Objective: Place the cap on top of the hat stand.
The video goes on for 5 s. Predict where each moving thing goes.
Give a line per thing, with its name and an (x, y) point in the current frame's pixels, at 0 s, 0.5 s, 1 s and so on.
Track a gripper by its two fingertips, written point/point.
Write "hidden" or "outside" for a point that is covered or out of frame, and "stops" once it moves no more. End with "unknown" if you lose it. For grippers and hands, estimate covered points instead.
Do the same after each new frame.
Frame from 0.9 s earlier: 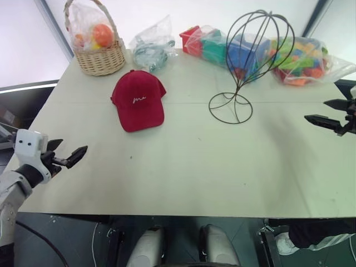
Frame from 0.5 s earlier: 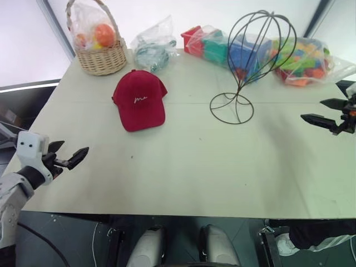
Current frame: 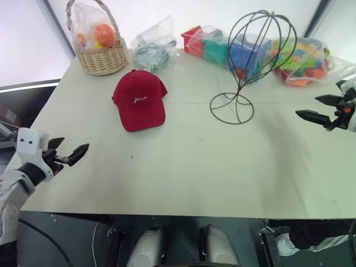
red baseball cap: (141, 100) (141, 100) (141, 100) (141, 100) (141, 100) (141, 100) (142, 95) (144, 85) (146, 74) (167, 13) (239, 0)
left gripper: (65, 138)/(89, 144) (73, 126)/(96, 138) (81, 113)/(102, 132) (97, 104)/(115, 129) (116, 114)/(129, 136) (130, 115)/(140, 135) (137, 109)/(144, 125) (136, 101)/(141, 111) (135, 93)/(137, 96) (151, 31)/(154, 35) (214, 3)/(218, 6)
right gripper: (315, 98)/(295, 112) (306, 86)/(290, 102) (298, 75)/(285, 92) (293, 64)/(283, 82) (293, 64)/(282, 81) (292, 63)/(280, 81) (292, 63)/(280, 80) (292, 62)/(279, 79) (292, 61)/(279, 78) (321, 55)/(305, 70) (350, 57)/(342, 70)

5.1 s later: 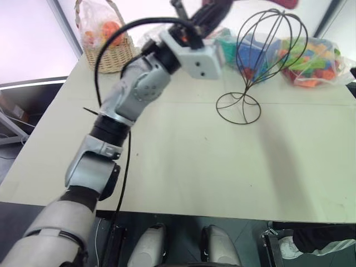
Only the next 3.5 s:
red baseball cap: (256, 0) (290, 11) (278, 39) (274, 49) (270, 51) stops
left gripper: (229, 0)/(233, 2) (270, 32)/(271, 36) (259, 72)/(258, 76) (257, 88)/(256, 92) (250, 90)/(250, 93) (249, 92)/(248, 95) (252, 82)/(249, 110) (245, 77)/(249, 106)

